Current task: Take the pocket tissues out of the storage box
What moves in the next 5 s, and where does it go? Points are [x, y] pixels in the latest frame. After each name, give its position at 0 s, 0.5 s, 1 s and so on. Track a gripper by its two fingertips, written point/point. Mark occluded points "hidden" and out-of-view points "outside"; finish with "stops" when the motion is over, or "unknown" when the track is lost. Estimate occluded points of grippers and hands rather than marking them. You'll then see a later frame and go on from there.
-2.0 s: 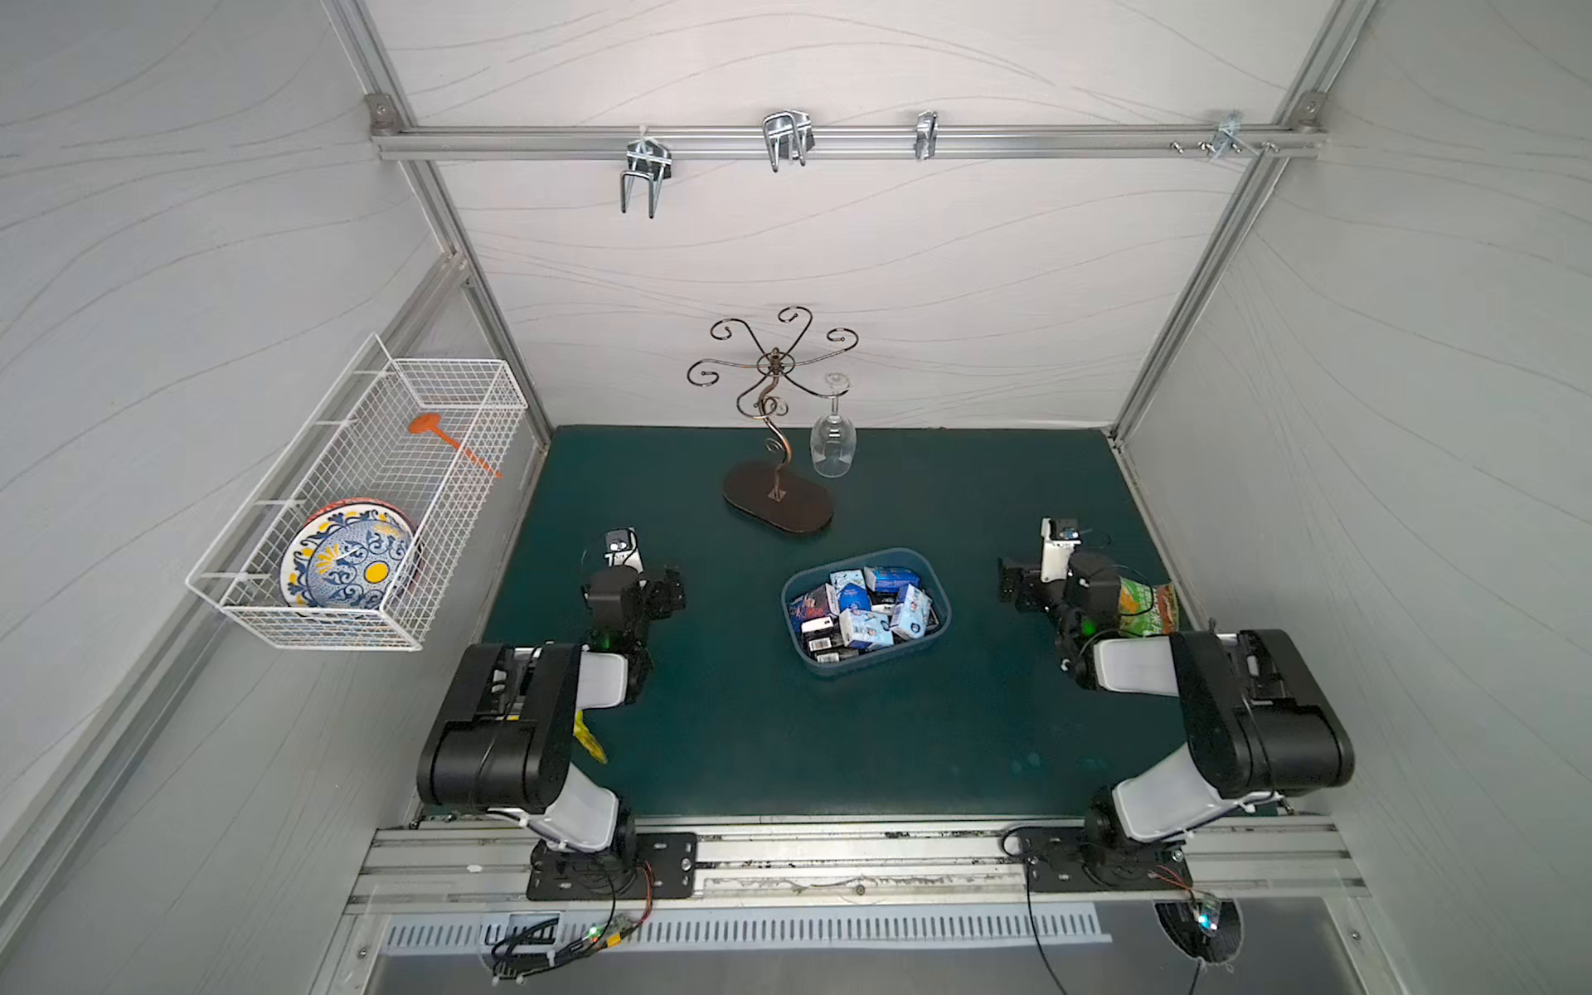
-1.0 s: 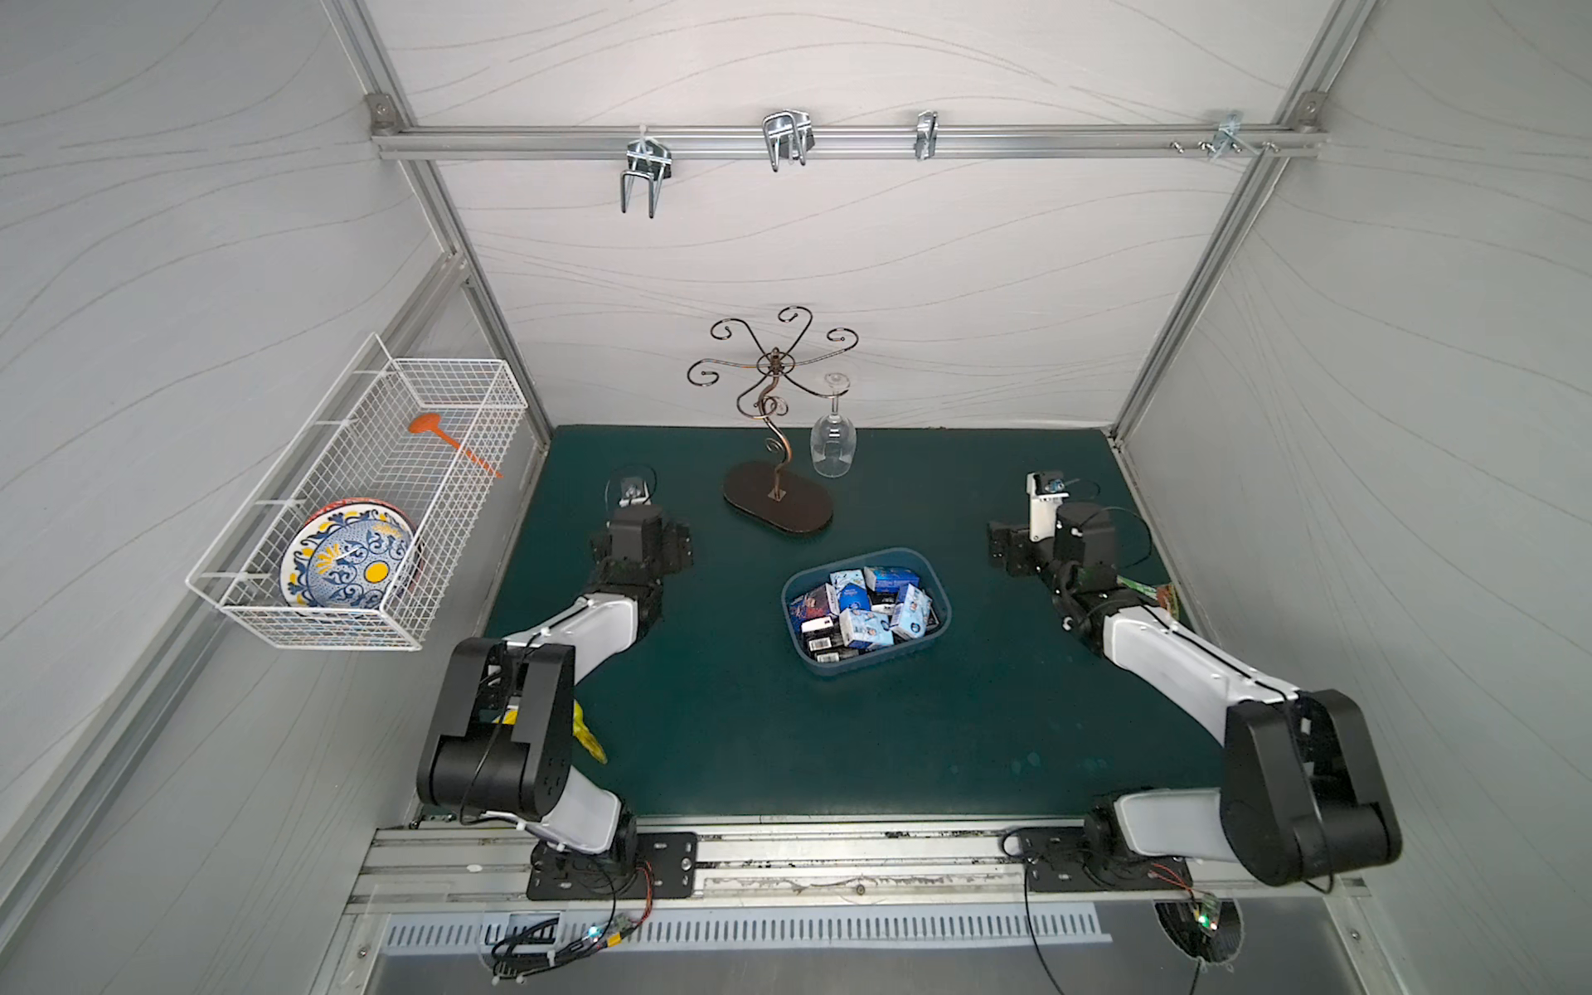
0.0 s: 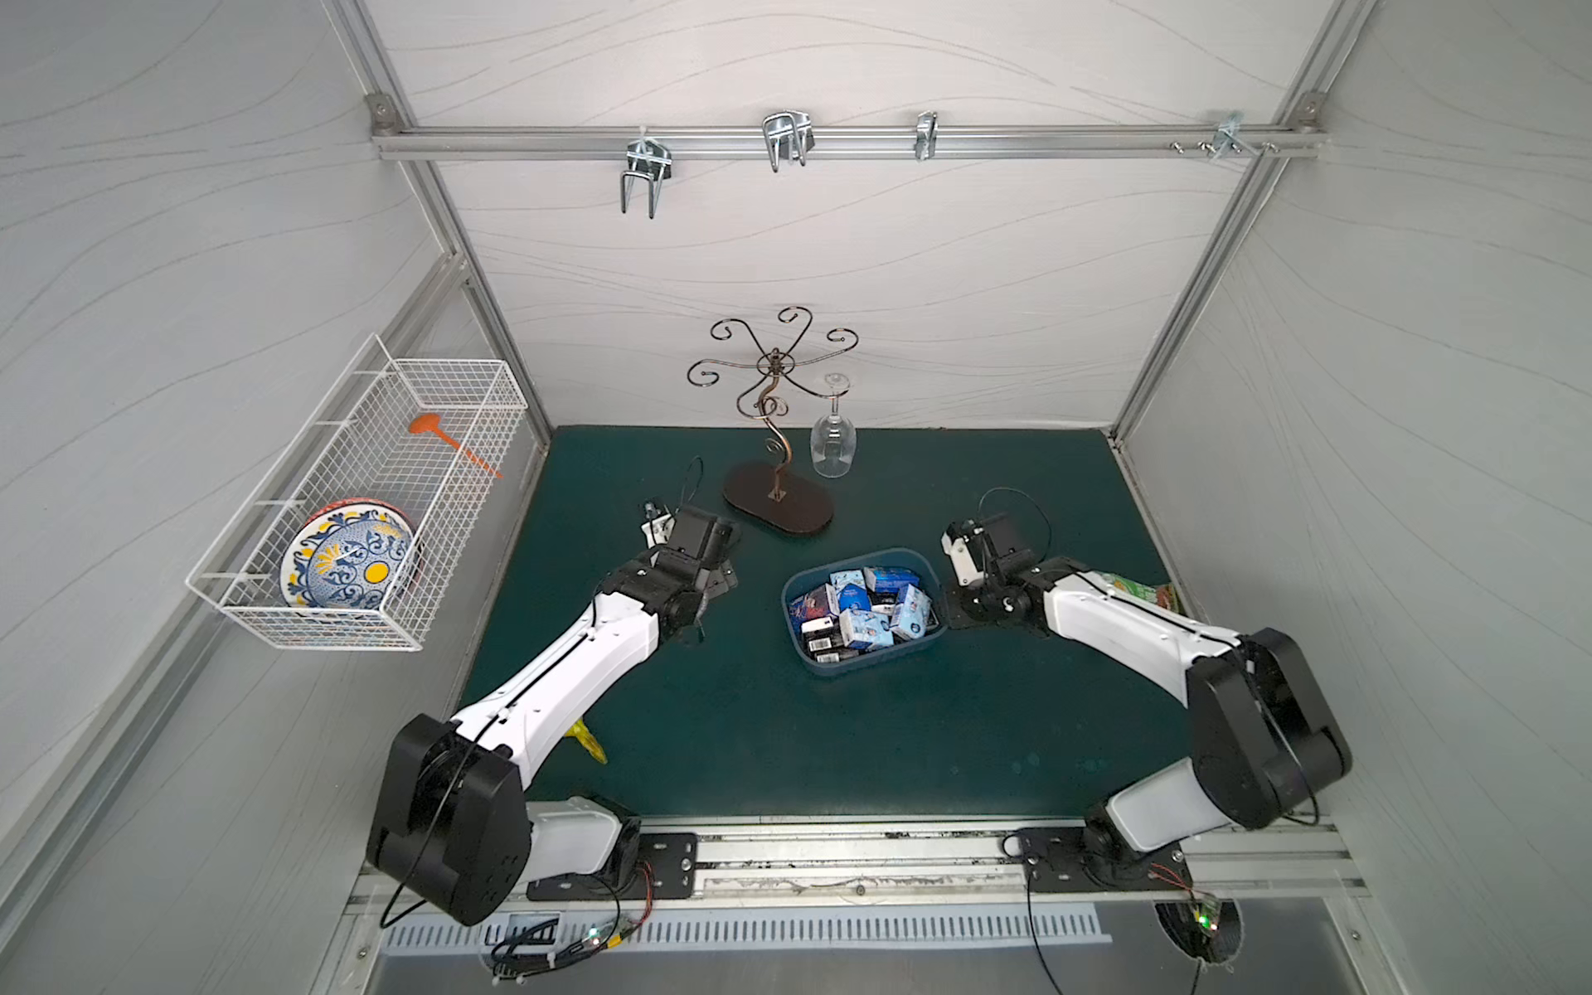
teal plastic storage box: [866, 612] [861, 597] [853, 579] [853, 576] stops
blue and white tissue pack: [866, 627] [862, 612] [858, 594] [858, 590] hidden hidden hidden hidden hidden [958, 550] [958, 544]
pale blue tissue pack: [913, 612] [907, 596] [895, 571] stops
dark blue tissue pack: [891, 582] [885, 567] [871, 547] stops
pink and purple tissue pack: [811, 604] [807, 592] [803, 579] [803, 576] stops
left gripper: [736, 577]/[716, 592] [764, 586]/[742, 610] [804, 589]/[787, 644] [802, 589]/[786, 644] [781, 600]/[772, 641] [760, 610]/[759, 638] [751, 614]/[753, 638] [749, 614]/[752, 639] [750, 612]/[753, 636] stops
right gripper: [948, 619]/[945, 602] [933, 590]/[930, 574] [927, 559]/[918, 541] [925, 562]/[913, 540] [889, 585]/[876, 564] [853, 608]/[838, 587] [840, 615]/[825, 596] [842, 613]/[827, 593] [893, 601]/[888, 580] [975, 582]/[988, 560] [969, 559]/[979, 539]

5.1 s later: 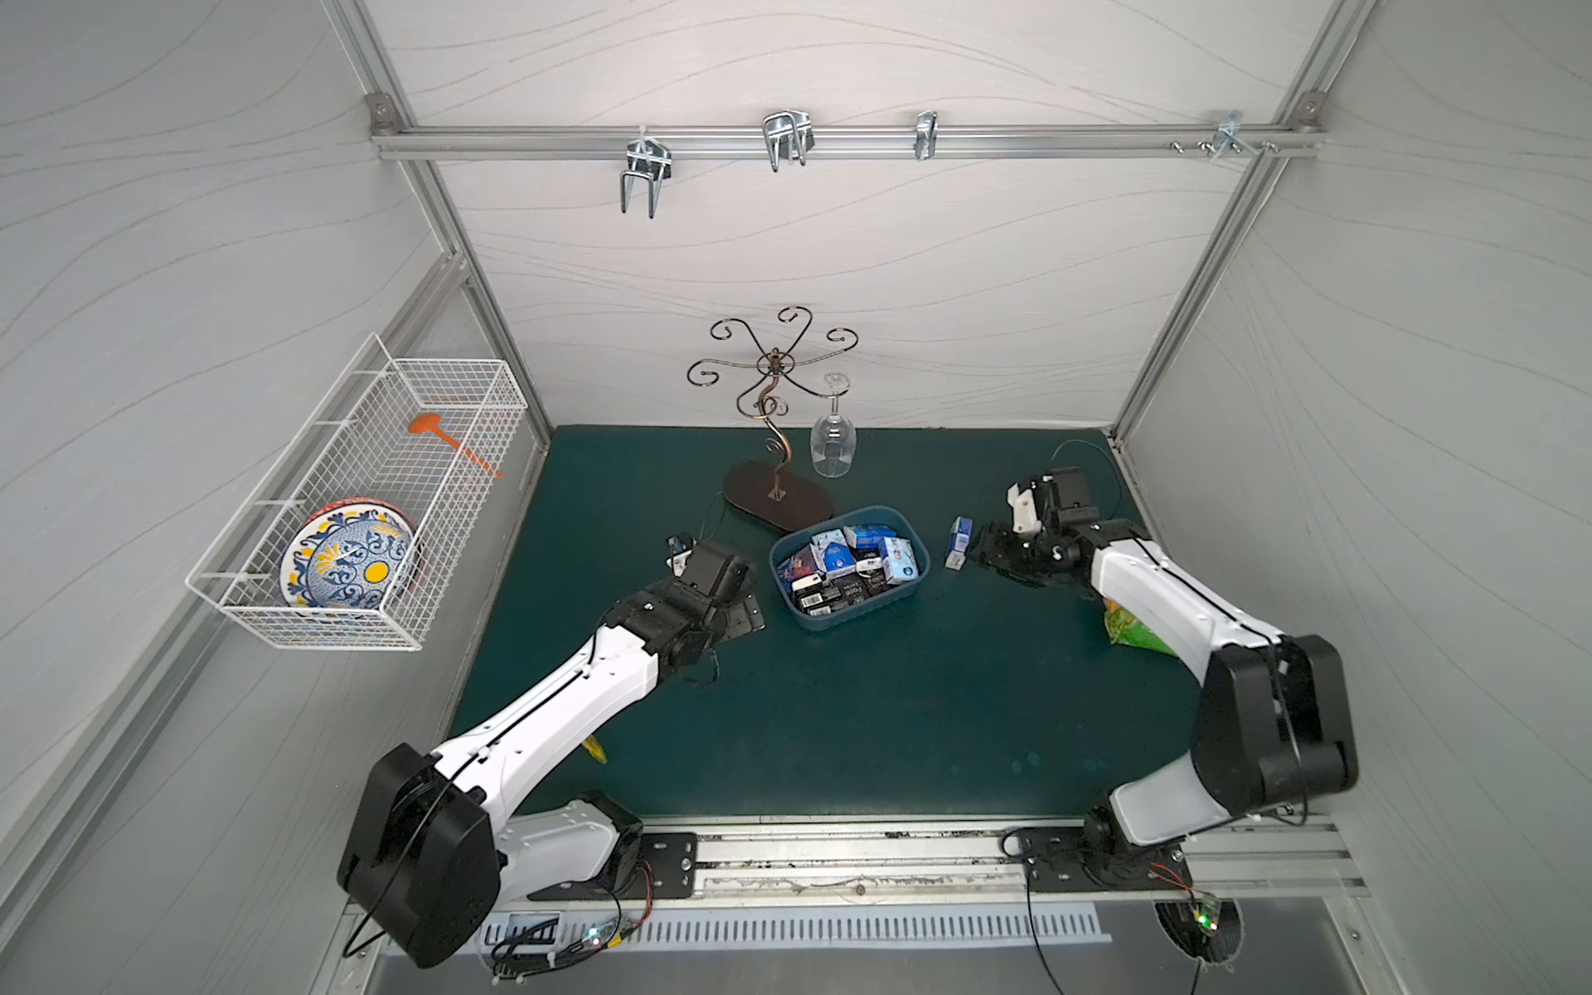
blue and white tissue pack: [958, 542] [958, 545] [955, 550] [959, 563] [962, 576] [965, 584] [962, 570] stops
right gripper: [968, 555]/[978, 535] [955, 520]/[963, 500] [950, 542]/[948, 517] [955, 556]/[956, 533] [959, 571]/[964, 549] [962, 580]/[969, 560] [959, 567]/[964, 549] [946, 553]/[948, 532] [913, 546]/[901, 519] [892, 582]/[876, 556] [901, 575]/[892, 555]

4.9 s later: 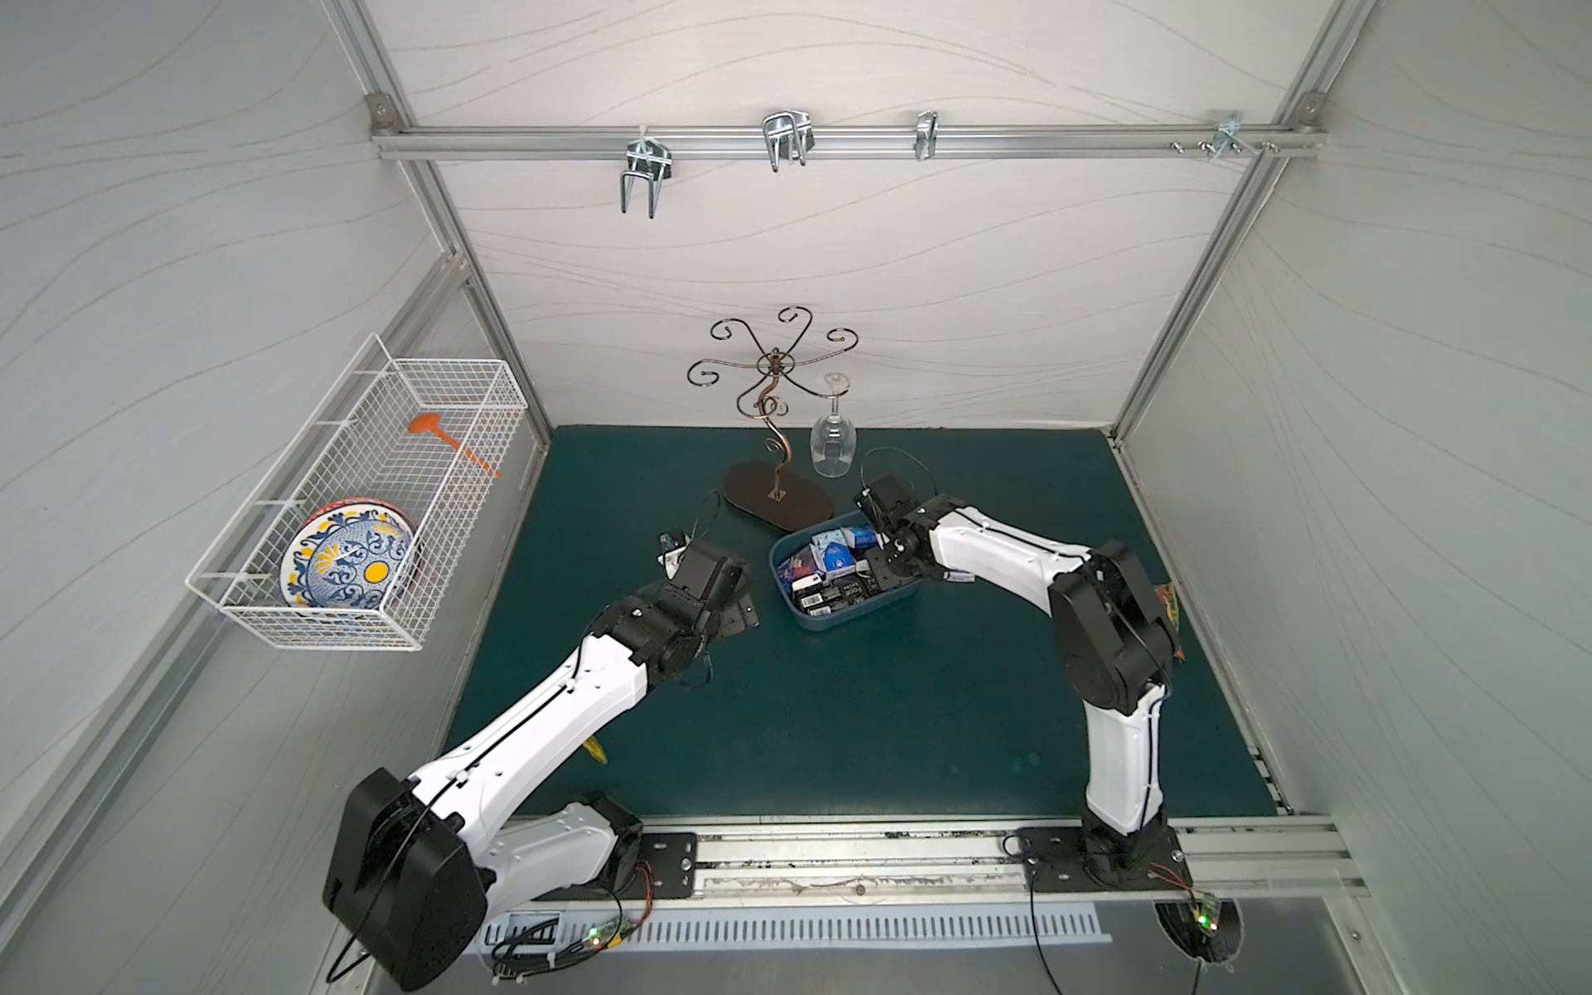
pale blue tissue pack: [898, 560] hidden [1000, 572] [999, 572] [998, 572] [992, 565] [980, 557] [975, 555] [975, 555] hidden hidden
right gripper: [888, 580]/[878, 560] [954, 558]/[949, 538] [992, 568]/[988, 549] [1001, 568]/[995, 549] [998, 566]/[998, 549] [989, 565]/[994, 550] [976, 558]/[983, 543] [972, 529]/[979, 512] [897, 562]/[881, 540] [880, 570]/[856, 550] [878, 569]/[858, 552]

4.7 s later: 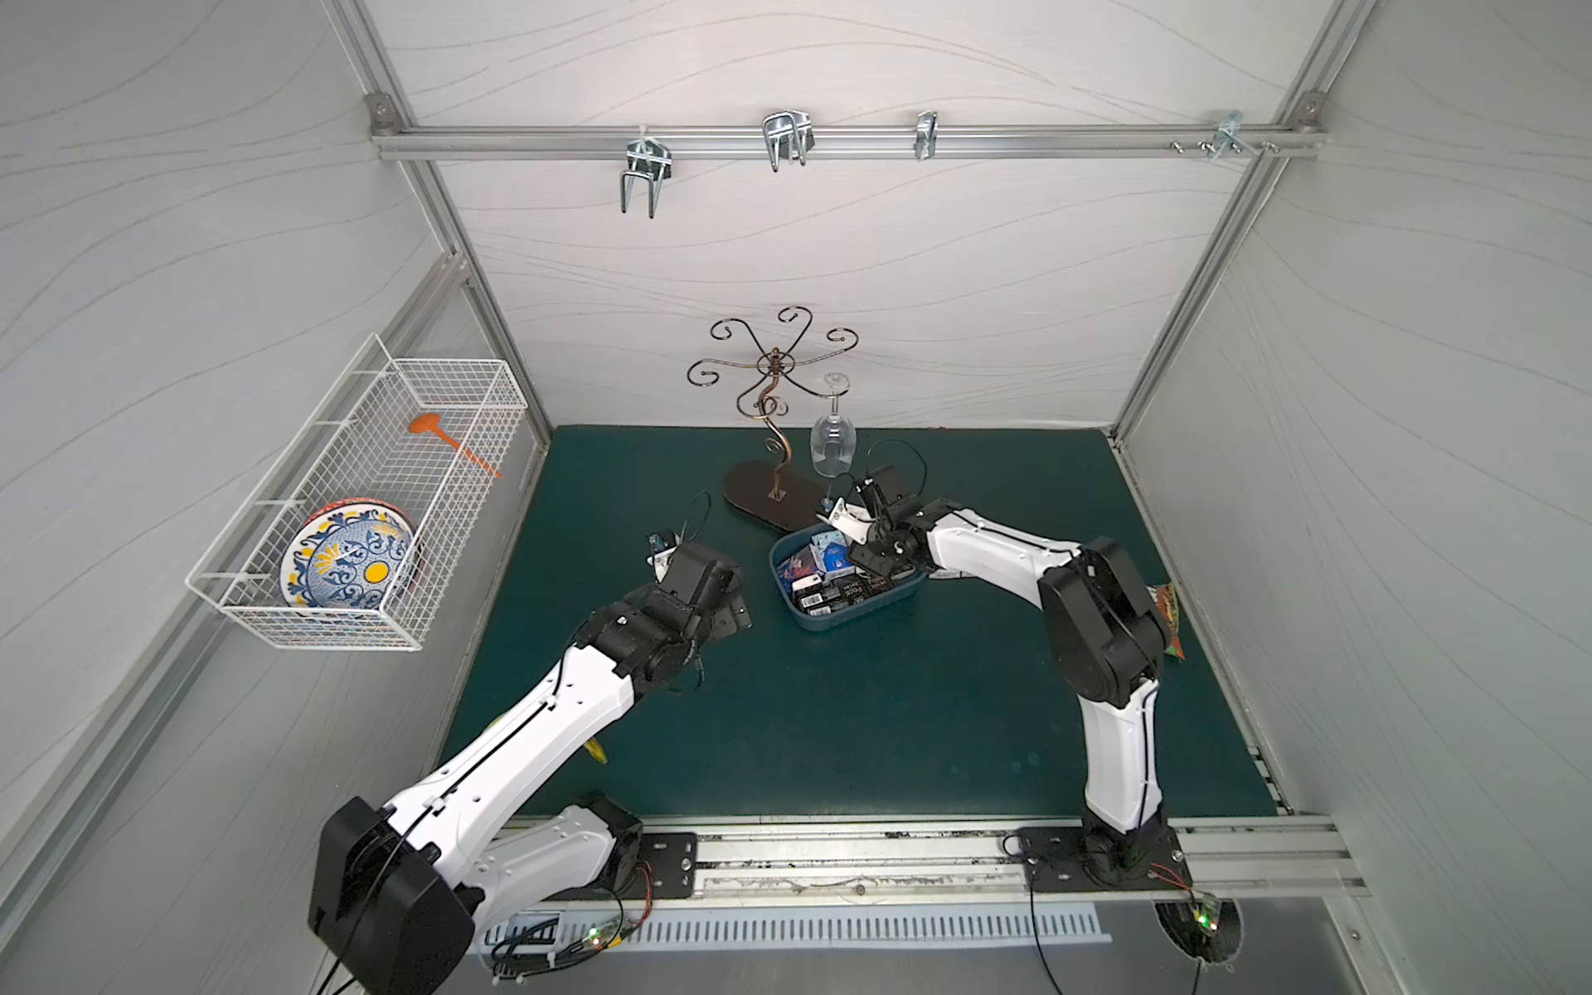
dark blue tissue pack: hidden hidden [935, 493] [1005, 551] [1031, 591] [1025, 599] [1024, 597] [1019, 581] [1012, 557] stops
right gripper: [878, 570]/[856, 552] [878, 568]/[859, 552] [923, 537]/[909, 519] [1008, 555]/[990, 543] [1035, 576]/[1012, 567] [1028, 584]/[1013, 572] [1021, 588]/[1019, 573] [1017, 576]/[1014, 561] [1012, 554]/[1006, 539] stops

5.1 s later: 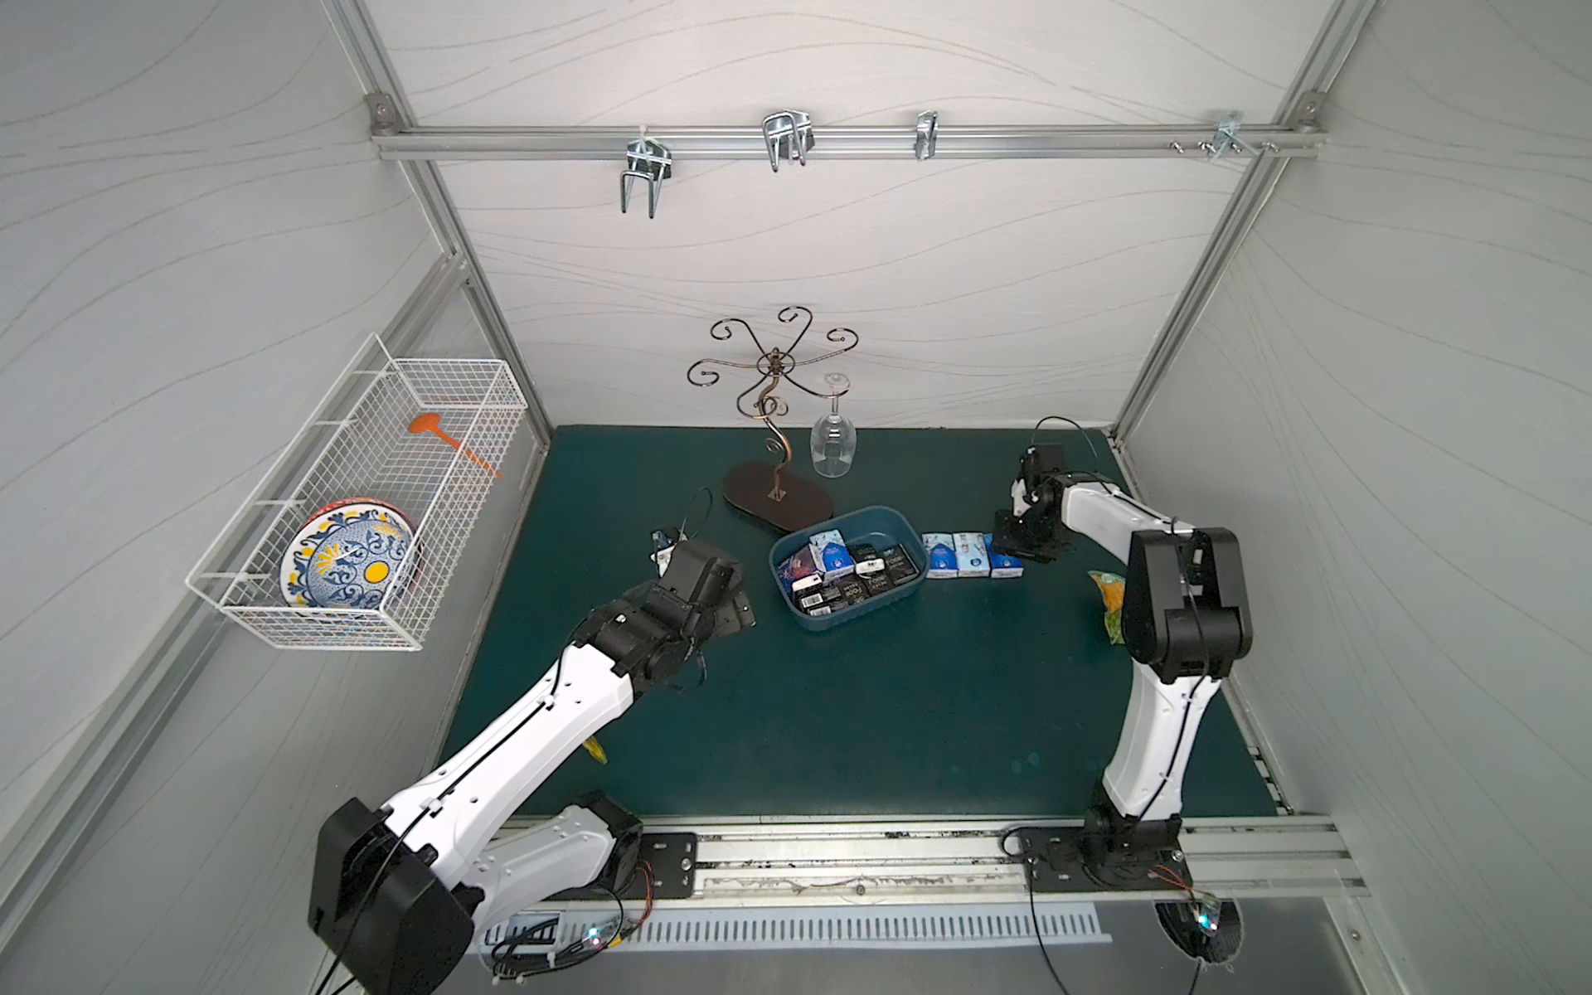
pink and purple tissue pack: [799, 567] [799, 567] [799, 567] [799, 567] [796, 570] [794, 569] [853, 577] [924, 619] [946, 648] [939, 649] [929, 645]
right gripper: [1002, 552]/[995, 537] [1002, 520]/[1002, 502] [878, 562]/[858, 535] [835, 575]/[817, 549] [822, 576]/[807, 555] [820, 571]/[808, 553] [876, 579]/[869, 562] [935, 632]/[929, 613] [954, 644]/[950, 626] [941, 648]/[941, 631] [927, 657]/[929, 639]

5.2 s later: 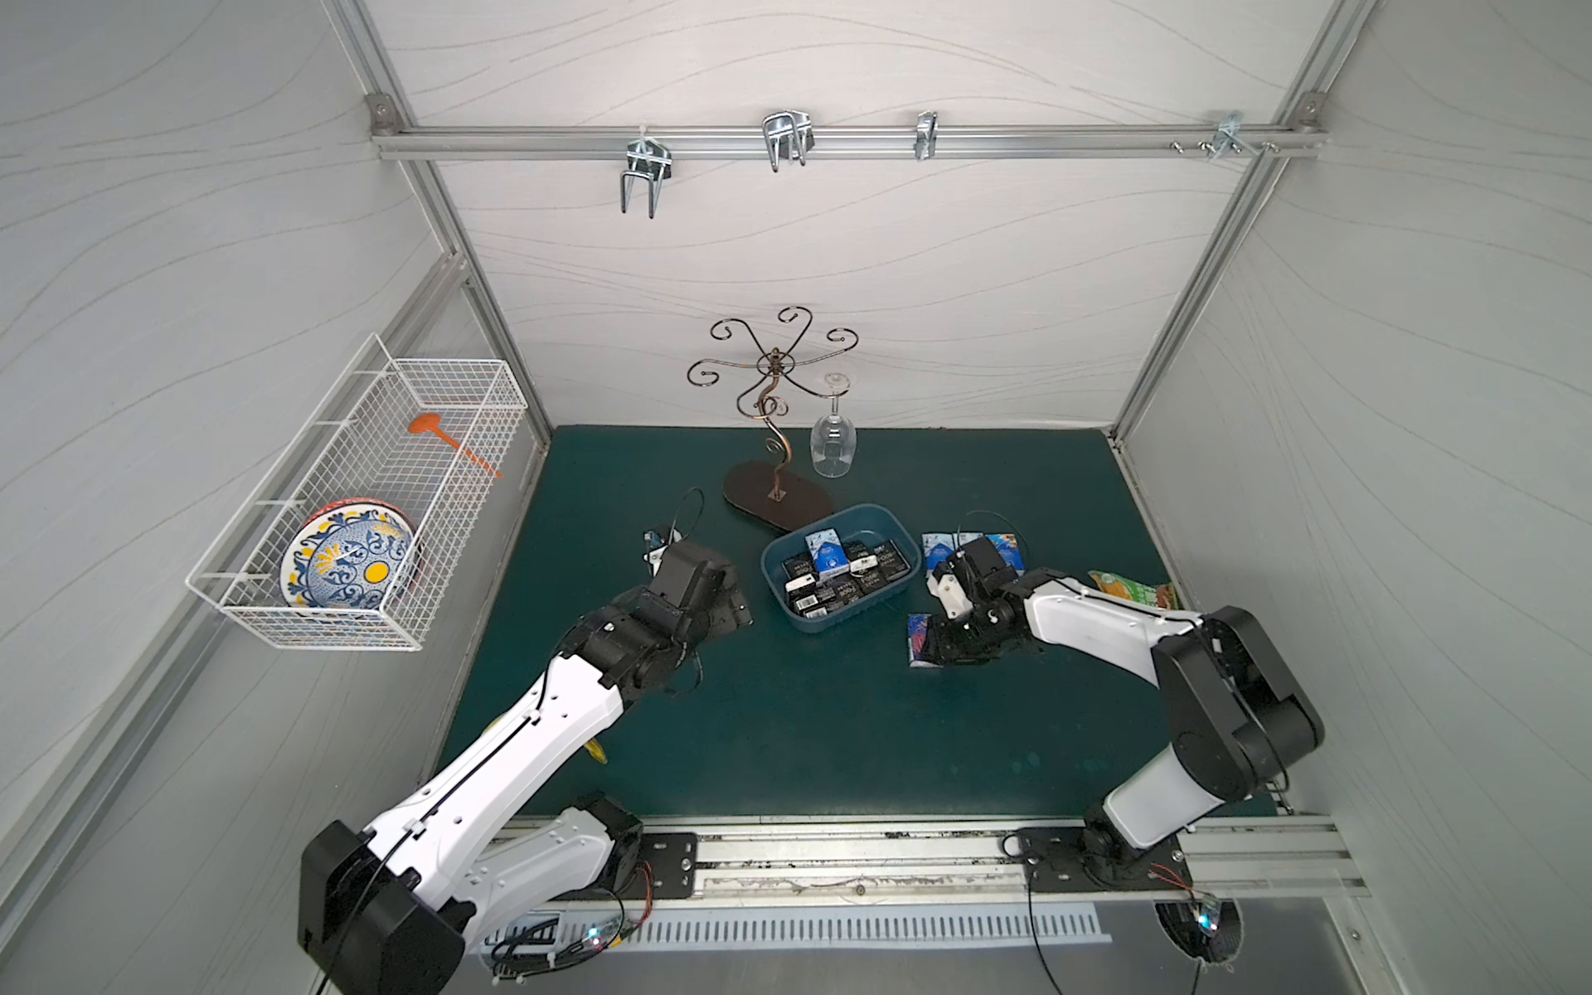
pink and purple tissue pack: [925, 639] [930, 625] [940, 610] [948, 599] stops
right gripper: [925, 657]/[928, 639] [935, 640]/[937, 622] [945, 625]/[948, 608] [952, 613]/[955, 596] [950, 609]/[955, 592] [952, 599]/[958, 584] [950, 594]/[955, 579] [941, 582]/[945, 564] [901, 561]/[895, 535] [828, 576]/[810, 547] [826, 567]/[808, 540]

